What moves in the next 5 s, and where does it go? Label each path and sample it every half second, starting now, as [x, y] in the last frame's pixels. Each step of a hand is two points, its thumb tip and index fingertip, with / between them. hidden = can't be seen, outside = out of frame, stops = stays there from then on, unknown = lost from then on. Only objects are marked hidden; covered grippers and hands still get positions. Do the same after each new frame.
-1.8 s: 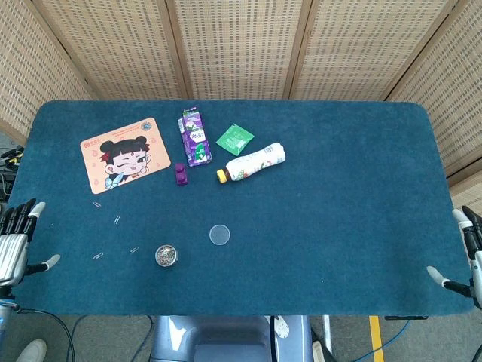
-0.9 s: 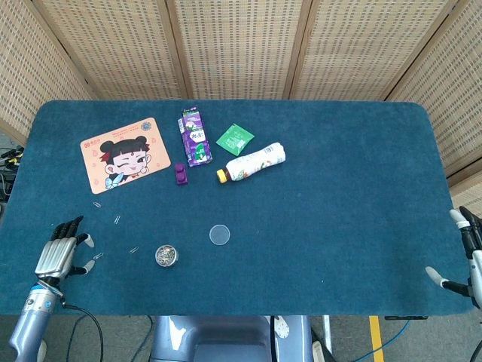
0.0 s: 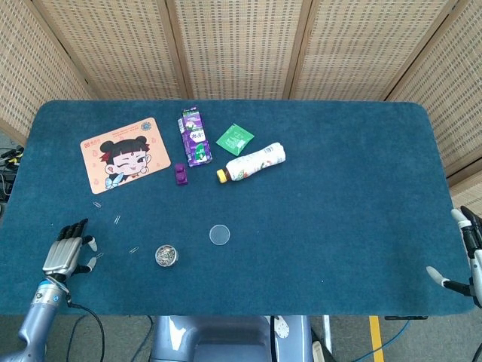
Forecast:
silver paper clip: [99, 256] [100, 256] [101, 258] [111, 246] [144, 245] [158, 251] [165, 256] stops
left robot hand: [96, 258]/[96, 250] [99, 259]/[99, 252] [101, 259]/[101, 255] [110, 247]/[110, 245] [143, 246]/[144, 244] [154, 257]/[162, 233] [153, 263]/[166, 217] [117, 240]/[125, 209] [115, 237]/[121, 220] [131, 244]/[136, 234] [133, 244]/[137, 240]

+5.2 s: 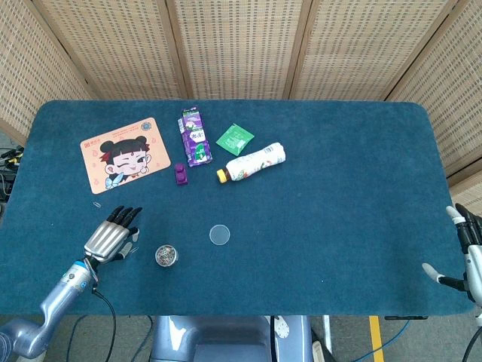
silver paper clip: [134, 250] [134, 250] [135, 251] [134, 251] [133, 250] [134, 250] [134, 250] [133, 253] [133, 242] [155, 250] [164, 254]
left robot hand: [131, 244]/[135, 241] [133, 246]/[136, 245] [134, 250]/[138, 250] [131, 253]/[136, 247] [127, 253]/[133, 242] [129, 253]/[132, 247] [133, 253]/[135, 248] [133, 254]/[133, 252] [133, 244]/[133, 241] [153, 251]/[154, 248] [158, 260]/[174, 225]

